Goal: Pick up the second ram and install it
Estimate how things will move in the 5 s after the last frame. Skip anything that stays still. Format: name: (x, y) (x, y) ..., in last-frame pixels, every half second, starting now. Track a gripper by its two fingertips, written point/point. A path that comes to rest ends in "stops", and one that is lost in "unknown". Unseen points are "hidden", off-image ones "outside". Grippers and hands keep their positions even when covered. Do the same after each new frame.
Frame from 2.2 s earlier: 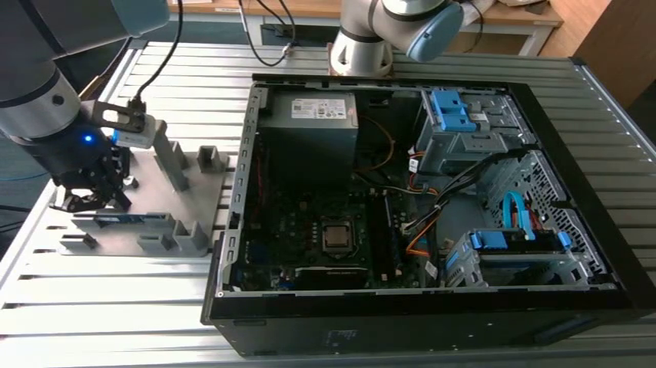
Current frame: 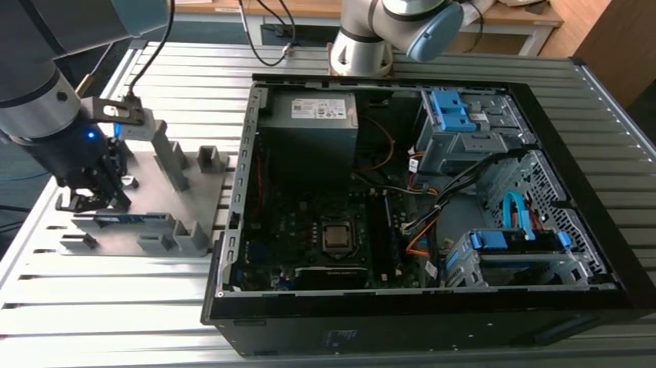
gripper: (121, 205)/(121, 205) (121, 205)/(121, 205) (121, 205)/(121, 205) (121, 205)/(121, 205) (121, 205)/(120, 205) (120, 205)/(120, 205) (120, 205)/(120, 205) (122, 202)/(119, 209) (123, 198)/(118, 212) (123, 197)/(116, 215) (121, 203)/(114, 221)

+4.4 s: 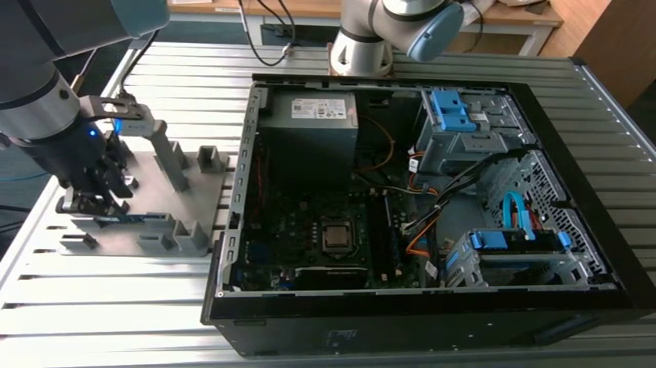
gripper: (123, 197)/(117, 215) (121, 201)/(114, 220) (123, 206)/(116, 225) (125, 210)/(119, 228) (126, 210)/(120, 228) (125, 212)/(121, 226) (124, 217)/(123, 219) stops

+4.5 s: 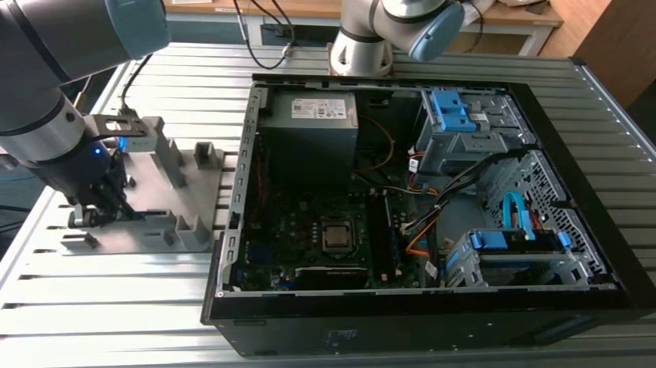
RAM stick: (121, 216) (119, 214) (118, 213) (116, 211) (114, 209) (113, 207) (111, 205) (109, 202) (107, 201) (105, 199) (102, 196)
gripper: (124, 215)/(124, 218) (125, 215)/(124, 217) (124, 214)/(123, 216) (121, 211)/(120, 213) (119, 208)/(118, 210) (117, 206)/(116, 208) (116, 204)/(115, 206) (114, 202)/(113, 204) (113, 200)/(112, 202) (111, 198)/(110, 200) (109, 195)/(108, 198)

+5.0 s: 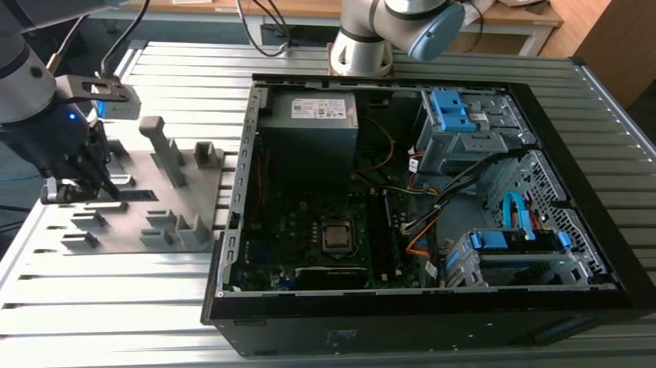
RAM stick: (102, 196) (100, 193) (97, 189) (95, 186) (93, 183) (91, 180) (90, 178) (88, 175) (85, 171) (82, 167) (80, 163)
gripper: (109, 195)/(108, 198) (107, 192)/(106, 194) (104, 189)/(103, 191) (100, 184)/(100, 187) (99, 182)/(98, 184) (96, 179)/(95, 181) (94, 177)/(93, 179) (92, 174)/(91, 176) (89, 170)/(88, 172) (86, 165)/(85, 168) (83, 162)/(82, 164)

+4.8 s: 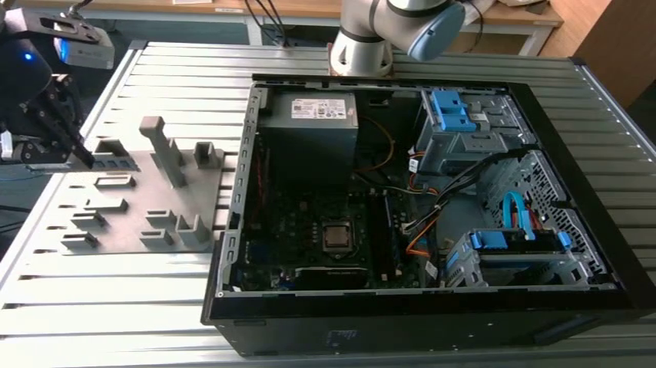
RAM stick: (81, 165) (78, 161) (76, 158) (73, 156) (71, 153) (67, 150) (63, 145) (58, 138) (52, 131) (48, 127) (48, 127)
gripper: (84, 163)/(83, 166) (81, 160)/(80, 162) (79, 157)/(78, 159) (77, 154)/(76, 157) (74, 151)/(73, 153) (72, 148)/(70, 150) (68, 143)/(67, 145) (62, 134)/(60, 137) (54, 125)/(53, 128) stops

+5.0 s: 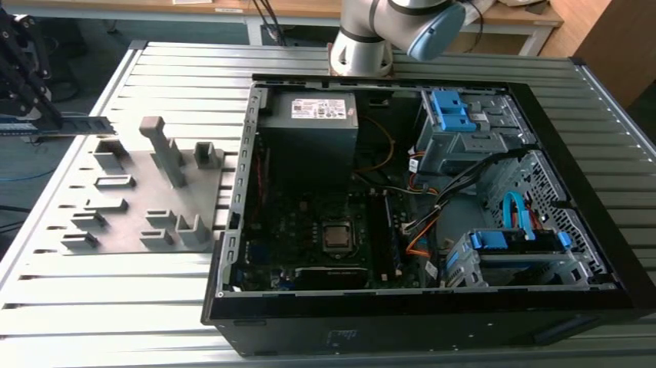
RAM stick: (48, 127) (60, 127) (74, 127) (91, 127) (105, 127) (117, 127) (130, 127) (142, 127) (153, 128) (162, 127) (168, 127)
gripper: (53, 123)/(52, 126) (61, 123)/(60, 126) (80, 124)/(79, 126) (97, 124)/(96, 127) (111, 124)/(110, 127) (125, 125)/(124, 127) (138, 125)/(137, 127) (149, 125)/(148, 128) (159, 125)/(158, 128) (169, 125)/(168, 128) (179, 125)/(178, 128)

